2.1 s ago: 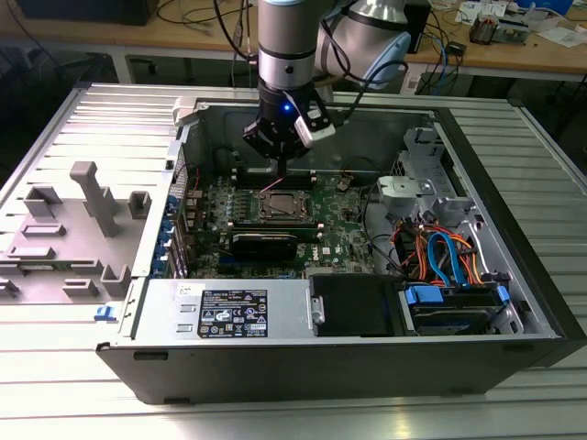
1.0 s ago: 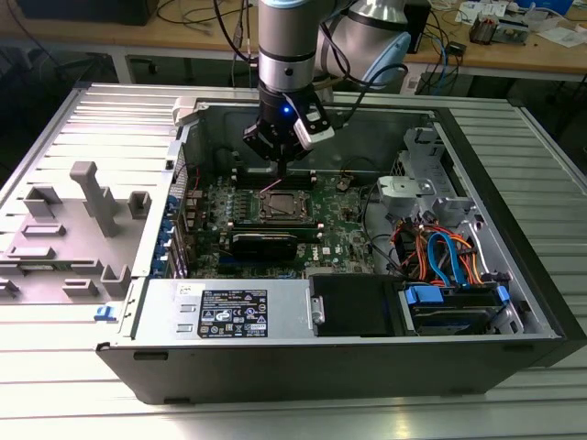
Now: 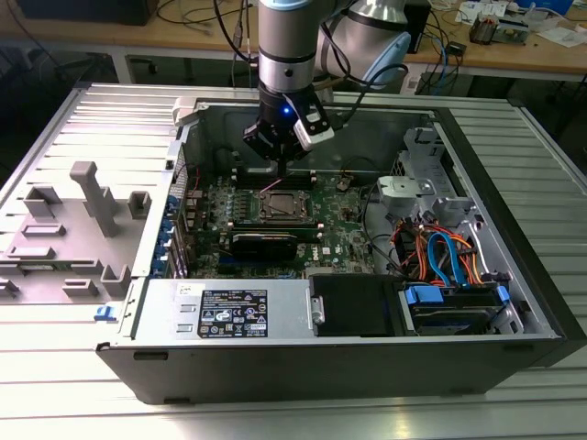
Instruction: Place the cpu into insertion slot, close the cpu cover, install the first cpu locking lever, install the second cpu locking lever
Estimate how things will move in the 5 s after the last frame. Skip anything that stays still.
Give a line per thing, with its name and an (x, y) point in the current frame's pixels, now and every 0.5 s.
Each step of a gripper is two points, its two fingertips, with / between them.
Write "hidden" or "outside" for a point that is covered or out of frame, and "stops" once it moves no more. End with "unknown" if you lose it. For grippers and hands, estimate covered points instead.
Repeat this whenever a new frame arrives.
gripper: (282, 175)/(281, 175) (282, 175)/(281, 175) (282, 176)/(282, 176) (284, 176)/(284, 176) (286, 178)/(286, 178) (287, 179)/(287, 179) (287, 180)/(287, 180) (288, 181)/(288, 181) (290, 182)/(289, 182) stops

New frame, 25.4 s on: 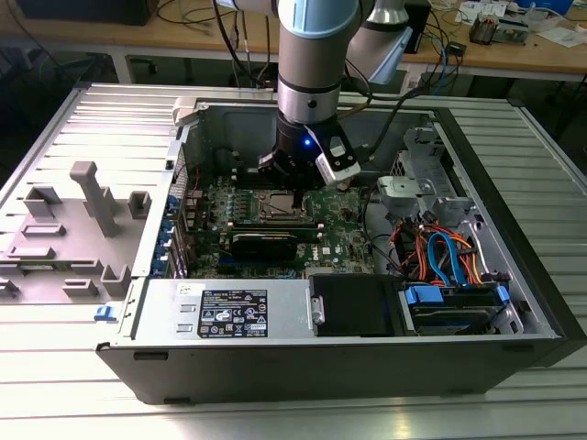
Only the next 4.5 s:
gripper: (297, 201)/(297, 201) (298, 206)/(297, 206) (298, 206)/(297, 206) (298, 206)/(297, 206) (298, 205)/(297, 205) (298, 207)/(298, 207) (292, 209)/(291, 209) (287, 211)/(286, 211) stops

